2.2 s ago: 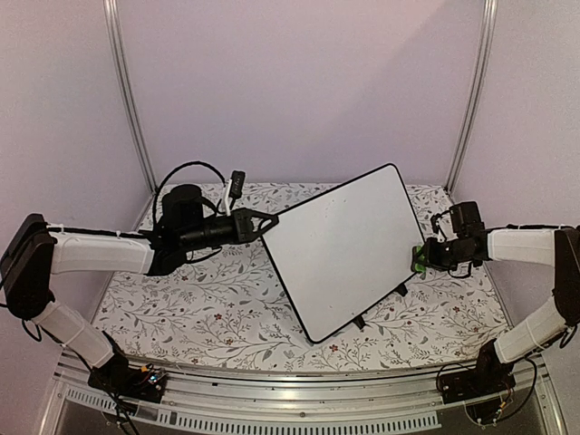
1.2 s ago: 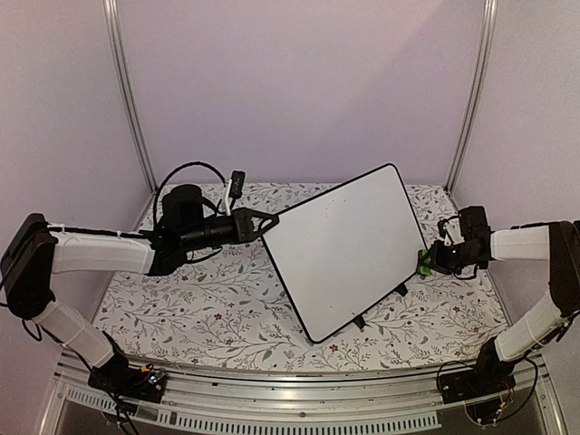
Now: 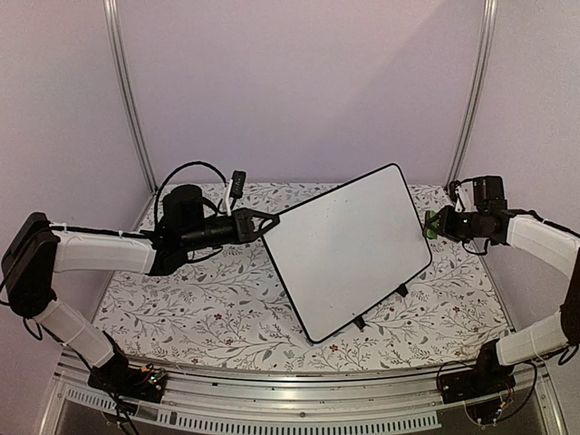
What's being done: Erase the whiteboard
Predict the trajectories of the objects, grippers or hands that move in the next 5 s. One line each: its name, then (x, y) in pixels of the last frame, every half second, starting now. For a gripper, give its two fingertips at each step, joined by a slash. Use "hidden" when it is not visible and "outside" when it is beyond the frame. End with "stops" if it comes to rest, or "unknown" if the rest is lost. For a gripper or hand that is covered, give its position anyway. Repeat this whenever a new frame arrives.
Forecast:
green eraser: (431, 225) (438, 237) (419, 253) (409, 251) (400, 255) (400, 258) (415, 254) (405, 257) (405, 256) (450, 242) (448, 257)
robot's right gripper: (428, 224)/(433, 226) (434, 236)/(440, 239) (415, 251)/(421, 253) (406, 250)/(412, 252) (395, 251)/(401, 254) (392, 261)/(398, 264) (416, 251)/(422, 255) (400, 255)/(406, 259) (396, 255)/(401, 259) (449, 237)/(454, 242) (446, 246)/(458, 258)

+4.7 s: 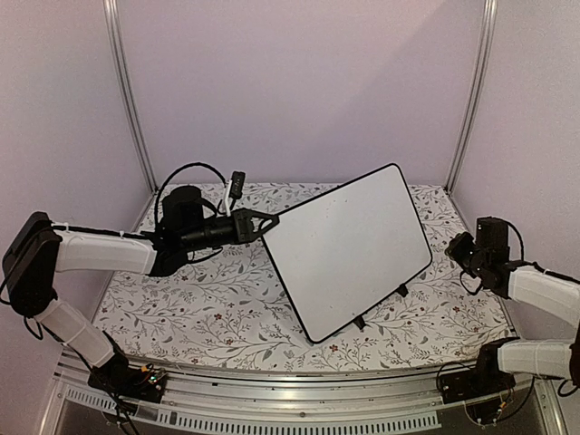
black-framed whiteboard: (346, 248) (346, 248) (346, 248) (346, 248) (346, 248) (346, 248) (346, 247) (338, 235) (343, 211) (348, 200) (348, 200)
green eraser: (454, 248) (443, 264) (443, 264) (443, 264) hidden hidden hidden hidden (443, 264) stops
robot's left gripper: (277, 221)/(278, 221) (277, 221)/(278, 221) (277, 221)/(278, 221) (279, 225)/(280, 225) (274, 230)/(282, 229) (236, 229)/(251, 222) (226, 229)/(240, 220) (225, 229)/(238, 219) (194, 230)/(209, 215) (192, 235)/(207, 219) (195, 236)/(209, 221)
robot's right gripper: (452, 241)/(461, 250) (439, 249)/(452, 264) (431, 242)/(443, 258) (438, 228)/(450, 243) (422, 248)/(435, 257) (402, 283)/(415, 285) (397, 288)/(406, 288) (379, 286)/(387, 285) (345, 268)/(354, 267) (353, 264)/(362, 264) (374, 260)/(383, 261)

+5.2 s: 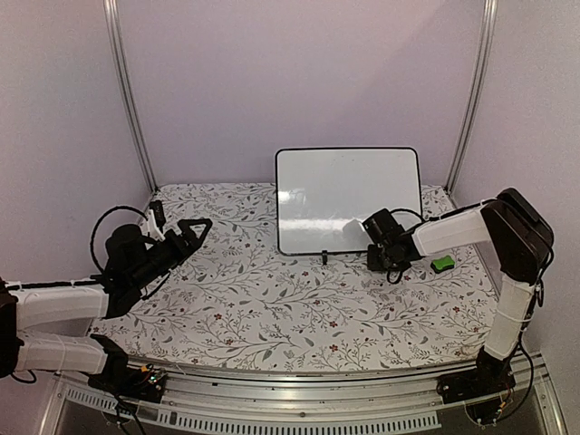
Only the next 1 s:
robot's left gripper: (196, 236)/(210, 221) (196, 243)/(211, 229) (196, 257)/(216, 248)
robot's right gripper: (377, 260)/(388, 260) (368, 261)/(402, 259) (417, 235)/(449, 239)

